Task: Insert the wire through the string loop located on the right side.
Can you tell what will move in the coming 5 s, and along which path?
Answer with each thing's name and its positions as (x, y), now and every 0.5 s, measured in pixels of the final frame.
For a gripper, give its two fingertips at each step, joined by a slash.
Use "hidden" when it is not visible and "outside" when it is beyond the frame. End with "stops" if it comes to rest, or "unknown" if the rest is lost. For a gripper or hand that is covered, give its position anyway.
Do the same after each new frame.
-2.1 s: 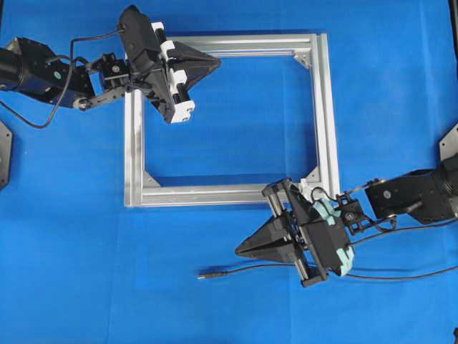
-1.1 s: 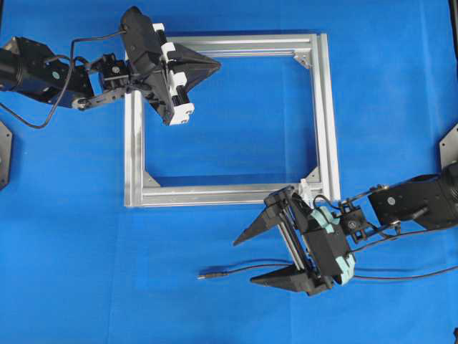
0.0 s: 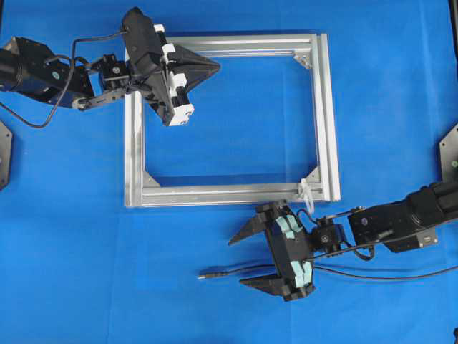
black wire with plug: (328, 270) (327, 267) (327, 262) (326, 261) (326, 259) (326, 259) (326, 259) (335, 253) (357, 238) (372, 228) (385, 219)
robot's right gripper: (233, 287)/(223, 241) (230, 272)/(227, 257) (229, 265)/(229, 264) (230, 266)/(229, 265) (232, 264)/(231, 263) (231, 264)/(231, 263) (231, 264)/(231, 262) (234, 262)/(234, 261) (287, 248)/(287, 247) (343, 229)/(343, 228) (356, 225)/(356, 224)

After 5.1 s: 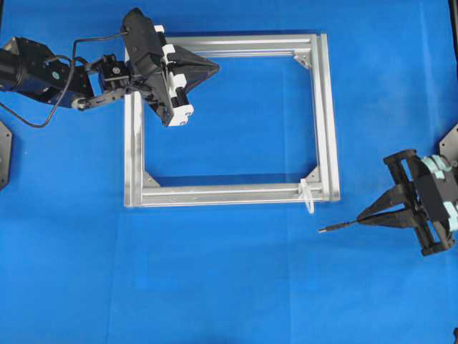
black wire with plug: (388, 217) (388, 192) (386, 189) (386, 188) (386, 188) (386, 188) (379, 190) (373, 192) (367, 193) stops
robot's left gripper: (212, 70)/(213, 73) (212, 70)/(213, 73) (212, 70)/(213, 73) (212, 70)/(213, 73) (212, 70)/(213, 73) (212, 70)/(213, 73) (212, 70)/(213, 73) (212, 70)/(213, 73) (213, 74)/(214, 77) (222, 156)/(222, 159) (220, 185)/(220, 188)
robot's right gripper: (356, 224)/(356, 223) (351, 198)/(351, 196) (350, 192)/(350, 191) (350, 192)/(350, 190) (350, 192)/(350, 190) (350, 192)/(350, 190) (339, 191)/(339, 190) (313, 194)/(313, 193) stops

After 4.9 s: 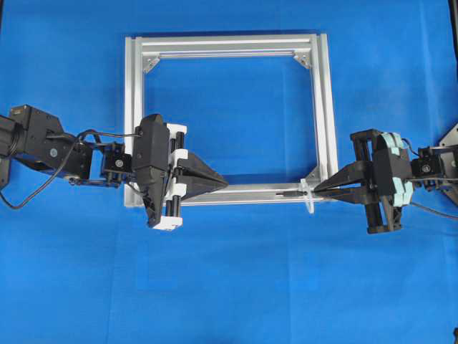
robot's left gripper: (218, 185)/(218, 188) (258, 187)/(258, 190) (293, 189)/(293, 193) (292, 189)/(292, 192) (291, 169)/(291, 217) (285, 176)/(286, 219) (286, 176)/(287, 220) (286, 176)/(287, 219) (287, 194)/(287, 201) stops
robot's right gripper: (312, 194)/(312, 193) (312, 194)/(312, 193) (312, 194)/(312, 193) (312, 194)/(312, 193) (312, 194)/(312, 193) (313, 194)/(312, 193) (313, 194)/(312, 193) (313, 194)/(312, 193) (313, 194)/(312, 193) (313, 195)/(313, 193) (316, 218)/(311, 171)

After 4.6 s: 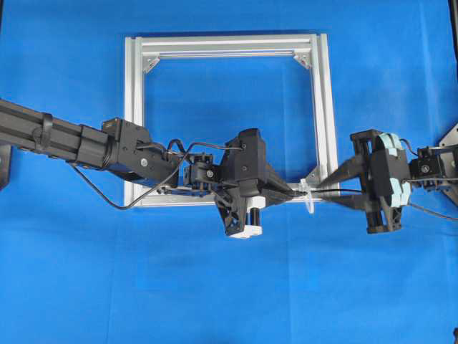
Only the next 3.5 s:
black wire with plug: (367, 193) (364, 195) (334, 198) (304, 200) (288, 201) (293, 198) stops
robot's left gripper: (286, 195)/(286, 202) (280, 197)/(280, 204) (215, 198)/(214, 205) (137, 185)/(136, 192) (110, 183)/(109, 190) (114, 174)/(110, 200) (116, 165)/(109, 210) (124, 162)/(117, 209)
robot's right gripper: (314, 201)/(313, 187) (316, 218)/(311, 171) (317, 219)/(312, 171) (322, 224)/(316, 177) (322, 224)/(316, 177) (322, 224)/(316, 177) (324, 224)/(318, 176) (332, 208)/(326, 158)

